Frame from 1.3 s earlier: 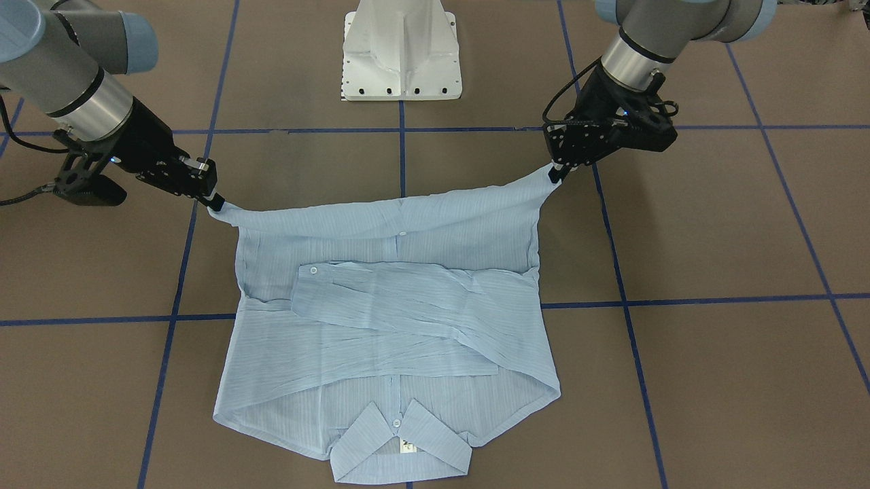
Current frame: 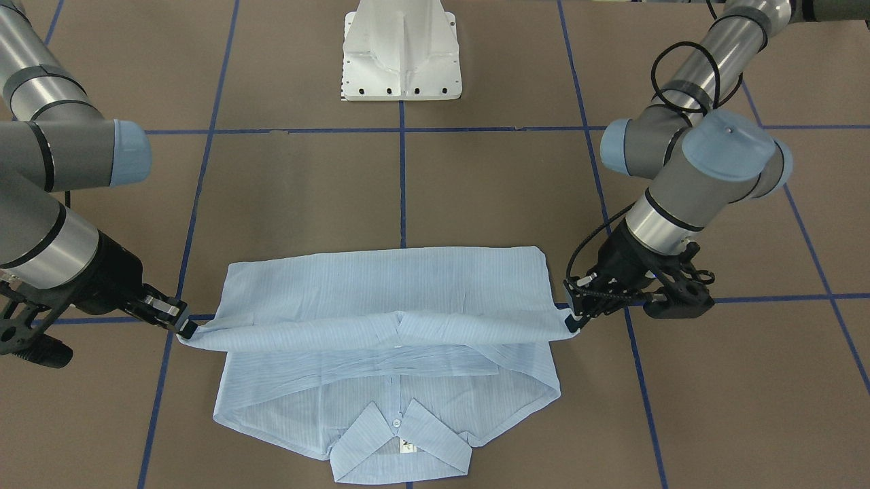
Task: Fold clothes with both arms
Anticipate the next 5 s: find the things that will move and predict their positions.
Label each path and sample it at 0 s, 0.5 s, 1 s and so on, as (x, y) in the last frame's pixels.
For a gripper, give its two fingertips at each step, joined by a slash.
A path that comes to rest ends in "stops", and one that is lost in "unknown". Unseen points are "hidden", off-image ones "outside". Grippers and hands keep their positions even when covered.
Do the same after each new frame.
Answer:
robot's left gripper: (570, 327)/(570, 327) (578, 377)/(578, 377) (579, 390)/(578, 390) (575, 391)/(574, 391) (587, 389)/(564, 391) (611, 374)/(567, 377) (615, 355)/(570, 357) stops
robot's right gripper: (191, 331)/(191, 331) (198, 363)/(198, 363) (199, 378)/(199, 378) (201, 380)/(201, 380) (216, 386)/(194, 379) (236, 374)/(187, 359) (255, 307)/(209, 298) (260, 294)/(216, 286) (257, 295)/(220, 289) (254, 294)/(226, 290) (242, 289)/(242, 289)

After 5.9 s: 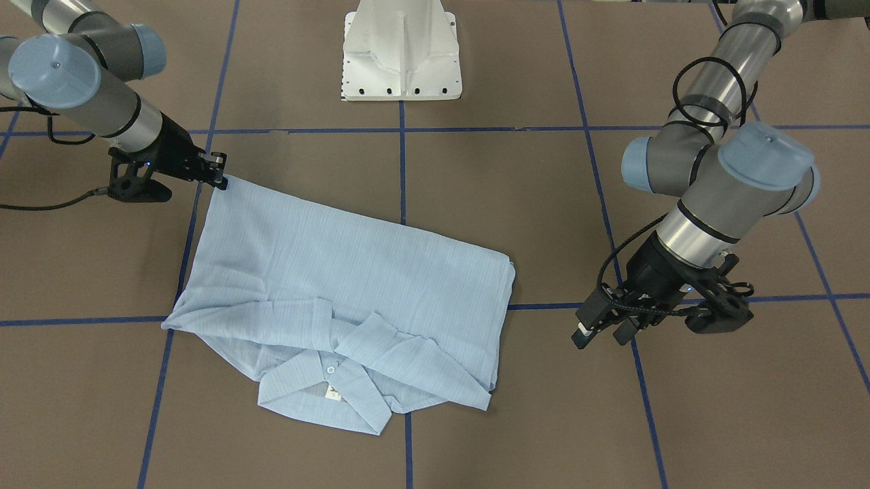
light blue shirt: (345, 308) (327, 250) (309, 191) (309, 190) (309, 190) (309, 190) (309, 190) (309, 190) (309, 190) (314, 194) (329, 203)
robot's left gripper: (615, 342)/(577, 344) (614, 340)/(576, 342) (615, 340)/(576, 342) (583, 319)/(540, 317) (507, 251)/(469, 250) (455, 212)/(421, 214) (453, 220)/(425, 221) (455, 227)/(432, 229) (455, 231)/(434, 233) (446, 232)/(438, 233) (459, 244)/(459, 244)
robot's right gripper: (226, 189)/(226, 189) (244, 104)/(244, 104) (274, 43)/(272, 43) (299, 43)/(278, 53) (286, 84)/(244, 103) (260, 115)/(215, 131) (258, 119)/(213, 136) (257, 122)/(212, 138) stops

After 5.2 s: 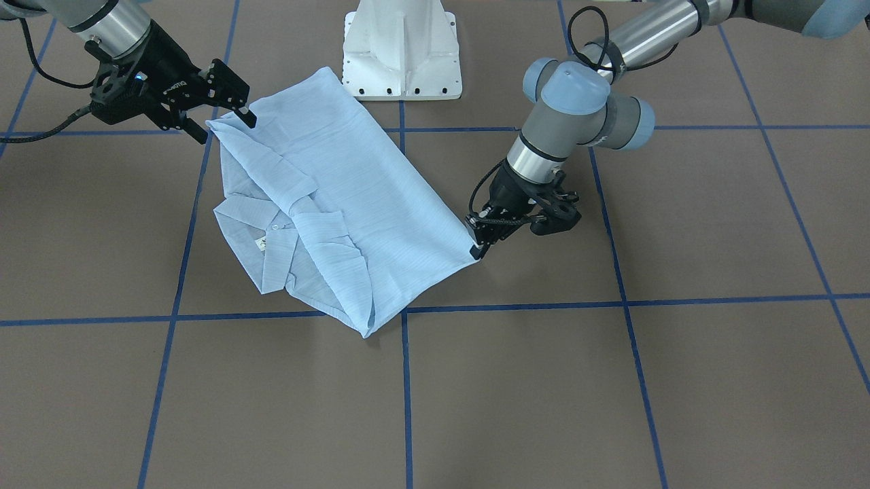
light blue shirt: (334, 206) (361, 229) (383, 258) (405, 287) (421, 308) stops
robot's left gripper: (474, 257)/(474, 257) (494, 307)/(494, 307) (517, 390)/(517, 390) (532, 432)/(532, 432) (527, 441)/(525, 441) (534, 430)/(507, 438) (564, 360)/(518, 370) (587, 263)/(542, 267) (579, 223)/(534, 223) (564, 215)/(520, 216) (552, 211)/(508, 211)
robot's right gripper: (254, 126)/(209, 141) (253, 131)/(208, 145) (253, 140)/(207, 153) (257, 153)/(210, 166) (258, 155)/(211, 168) (267, 161)/(220, 174) (302, 167)/(254, 180) (352, 180)/(302, 192) (377, 194)/(332, 207) stops

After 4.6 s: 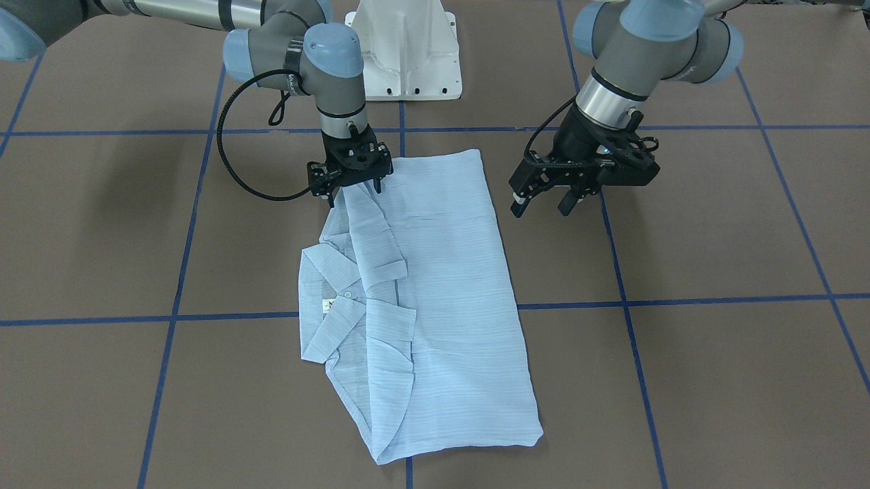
robot's left gripper: (560, 214)/(516, 215) (551, 211)/(507, 211) (545, 208)/(501, 209) (533, 204)/(491, 204) (523, 199)/(481, 199) stops
robot's right gripper: (376, 192)/(334, 206) (372, 195)/(330, 207) (367, 197)/(325, 209) (337, 211)/(293, 224) (279, 215)/(232, 230) (326, 230)/(278, 248) (371, 242)/(326, 260) (374, 247)/(332, 265) (368, 252)/(325, 269) (359, 259)/(316, 276) (334, 276)/(289, 293)

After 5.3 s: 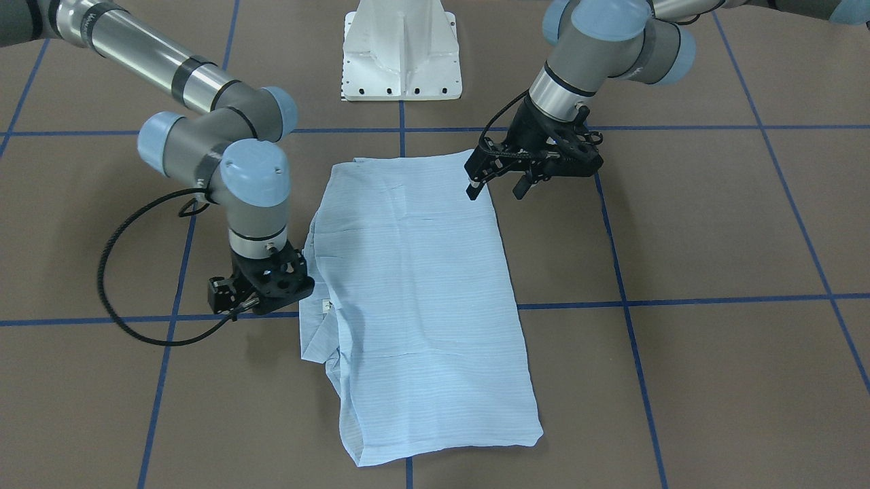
robot's left gripper: (514, 198)/(471, 197) (511, 197)/(468, 196) (506, 191)/(464, 191) (481, 169)/(441, 171) (474, 155)/(436, 159) (486, 156)/(453, 161) (486, 154)/(457, 159) (480, 155)/(458, 159) (473, 157)/(463, 159) (467, 157)/(467, 157) (462, 151)/(461, 151)
robot's right gripper: (286, 297)/(237, 317) (273, 308)/(219, 332) (296, 283)/(243, 308) (288, 247)/(236, 269) (311, 218)/(261, 235) (320, 199)/(272, 215) (323, 195)/(274, 211) (322, 195)/(274, 211) (322, 192)/(274, 209) (324, 188)/(275, 202) (341, 179)/(294, 185)

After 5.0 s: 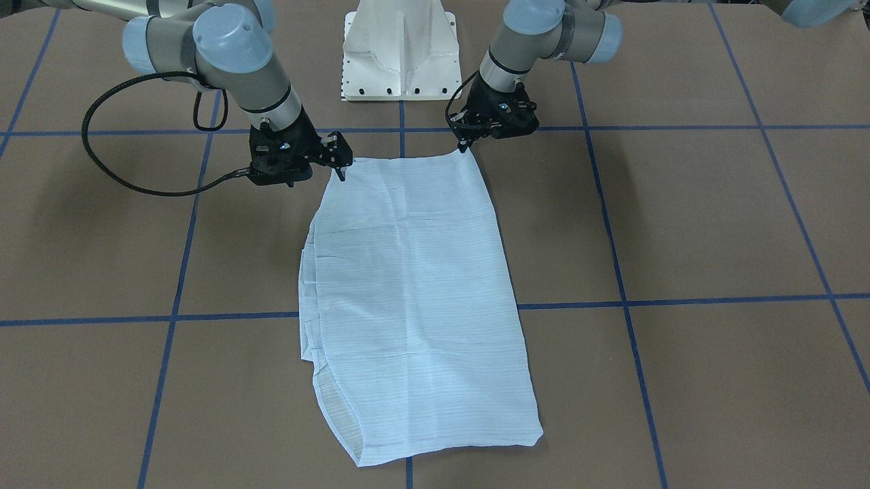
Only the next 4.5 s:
robot's right gripper: (342, 178)/(295, 184) (364, 167)/(321, 161) (373, 158)/(333, 150) (372, 169)/(335, 156) (372, 177)/(338, 159) (370, 173)/(336, 155) (370, 172)/(338, 155) (367, 170)/(344, 158) stops

